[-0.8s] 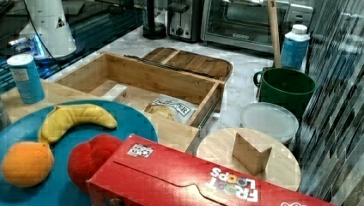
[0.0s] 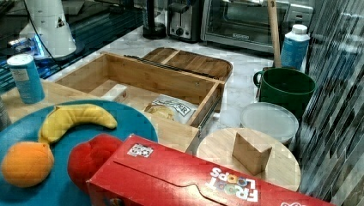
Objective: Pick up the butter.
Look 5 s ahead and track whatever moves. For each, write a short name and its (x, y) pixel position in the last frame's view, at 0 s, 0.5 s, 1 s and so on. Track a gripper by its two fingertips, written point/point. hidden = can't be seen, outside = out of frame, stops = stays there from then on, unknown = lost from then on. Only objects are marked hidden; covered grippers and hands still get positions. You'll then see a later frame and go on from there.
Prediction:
white stick of butter: (113, 96) (113, 96) (113, 96) (113, 96) (113, 96) (113, 96) (113, 96) (113, 96) (112, 96) (104, 96) (102, 92)
black robot gripper: outside outside outside (115, 38)/(136, 44) (111, 46)/(151, 53) (102, 62)/(138, 71) (93, 77)/(125, 88) (93, 88)/(119, 98) (98, 96)/(117, 102) (97, 92)/(112, 100) (97, 86)/(113, 93)

